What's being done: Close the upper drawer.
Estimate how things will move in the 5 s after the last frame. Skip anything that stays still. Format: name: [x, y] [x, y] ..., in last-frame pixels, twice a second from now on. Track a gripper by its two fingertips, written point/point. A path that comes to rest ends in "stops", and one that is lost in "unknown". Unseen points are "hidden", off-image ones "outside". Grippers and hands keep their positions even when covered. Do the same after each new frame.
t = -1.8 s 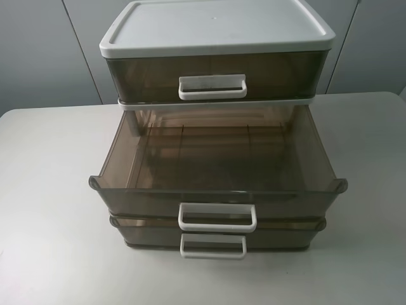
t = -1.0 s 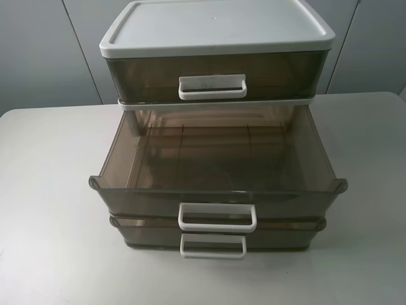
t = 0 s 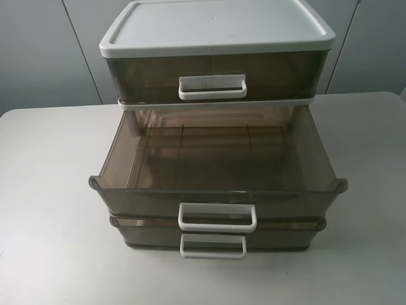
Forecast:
translucent brown drawer with white handle: [217, 159] [217, 159] [217, 159] [217, 159] [217, 159] [217, 159] [217, 158] [222, 150] [218, 141] [217, 132] [216, 124]
black robot gripper: outside outside [306, 71]/[336, 19] [195, 236]/[223, 113] [195, 276]/[208, 164] [205, 275]/[209, 164] [207, 272]/[210, 159] [210, 259]/[215, 149] [199, 245]/[207, 140] [195, 220]/[205, 122] [192, 199]/[205, 108]

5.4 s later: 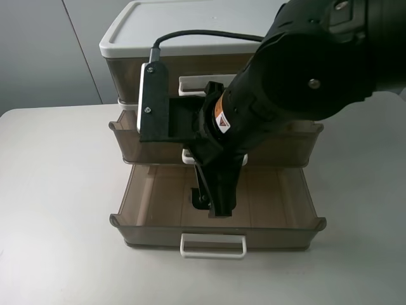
translucent brown drawer with white handle: [216, 122] [216, 122] [216, 122] [216, 120] [216, 116] [216, 112] stops
black robot gripper: [193, 193]/[208, 103] [204, 239]/[226, 133] [217, 245]/[232, 139] [219, 229]/[226, 129] [219, 214]/[219, 121] [220, 201]/[215, 114] [221, 202]/[218, 113] [222, 202]/[221, 112] [222, 201]/[224, 112] [222, 197]/[224, 111] [224, 200]/[237, 111]

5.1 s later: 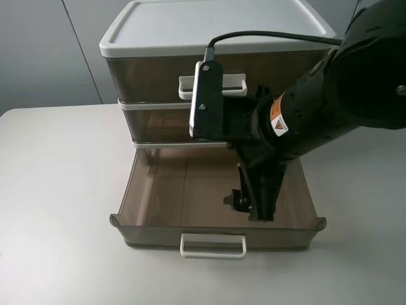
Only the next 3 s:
black robot gripper: [224, 200]/[239, 111] [269, 205]/[289, 126] outside outside outside outside outside

